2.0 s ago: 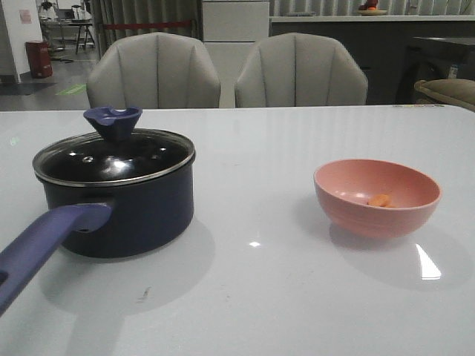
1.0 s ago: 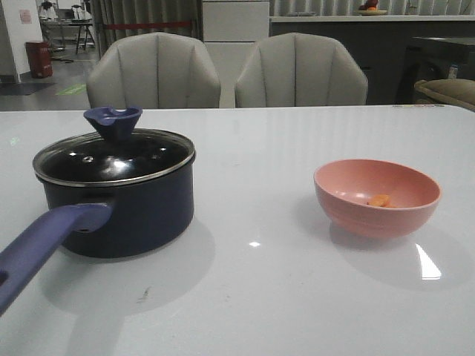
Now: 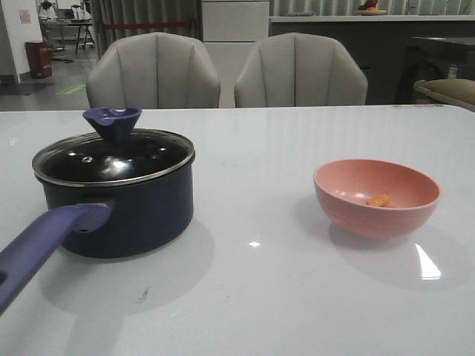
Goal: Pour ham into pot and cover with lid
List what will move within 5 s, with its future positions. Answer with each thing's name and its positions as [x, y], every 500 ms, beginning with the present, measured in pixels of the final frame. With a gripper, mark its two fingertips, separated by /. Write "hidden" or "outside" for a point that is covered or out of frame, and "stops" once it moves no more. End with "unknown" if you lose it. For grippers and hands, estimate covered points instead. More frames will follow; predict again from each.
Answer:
glass lid with blue knob: [114, 151] [114, 151] [114, 151] [114, 151] [114, 151] [114, 151] [114, 151] [114, 151] [108, 134] [37, 104] hidden
robot's left gripper: outside outside outside outside [92, 103]/[147, 98] [147, 127]/[198, 127] [150, 155]/[200, 157] [156, 165]/[196, 167] [156, 162]/[196, 163] [82, 102]/[125, 103] outside

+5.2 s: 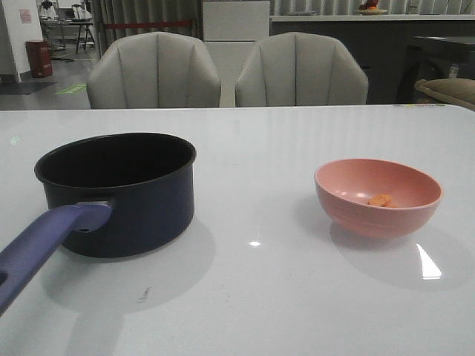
robot's right gripper: outside outside outside outside outside outside outside outside outside outside [413, 150]/[461, 156]

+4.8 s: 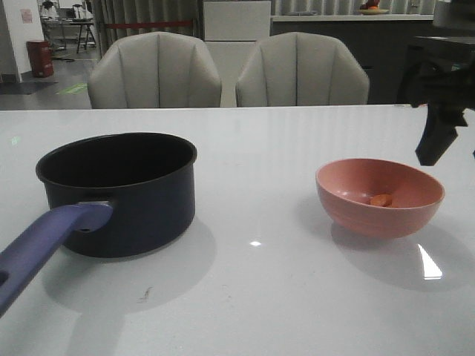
pink bowl: [378, 197] [375, 195] [372, 185] [246, 84] [151, 46] [121, 37] [120, 45] [113, 77] [110, 69] [109, 40] [80, 19]
orange ham slices: [381, 204] [379, 203] [379, 193] [248, 102] [152, 78] [128, 78] [132, 108] [128, 147] hidden hidden hidden
robot's right gripper: [433, 122]/outside [413, 181]/[438, 184] [411, 165]/[427, 167] [291, 30]/[306, 32] outside outside outside outside outside outside outside

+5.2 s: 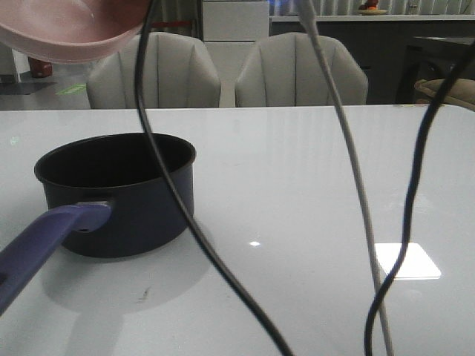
pink bowl: [67, 15] [199, 52] [331, 90] [376, 155] [373, 191] [373, 203] stops
robot's right gripper: outside outside [397, 29]/[411, 32] [402, 129]/[416, 131] [398, 160]/[413, 162] [402, 134]/[430, 135] outside outside outside stops

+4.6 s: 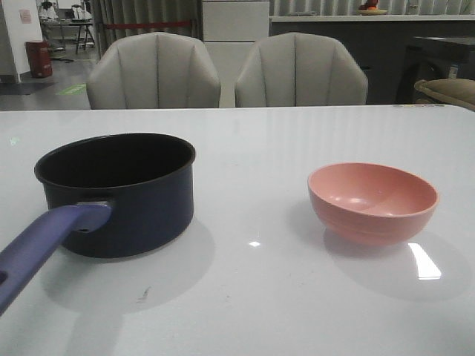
robot's left gripper: outside outside outside outside outside outside outside outside outside outside [74, 104]/[116, 102]

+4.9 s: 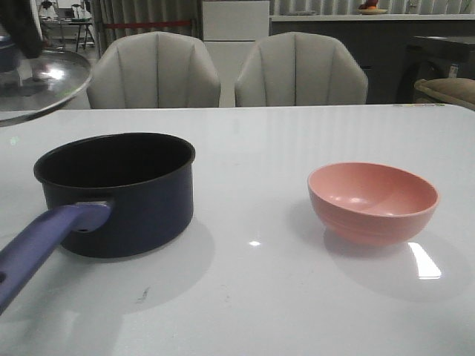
glass lid with blue knob: [13, 85] [62, 116] [111, 146] [112, 149] stops
robot's left gripper: [38, 95]/[80, 92] [137, 121]/[174, 122] [153, 154]/[190, 155] [155, 160]/[191, 162] [154, 151]/[196, 153] [136, 84]/[180, 84] [51, 42]/[104, 45] outside outside stops

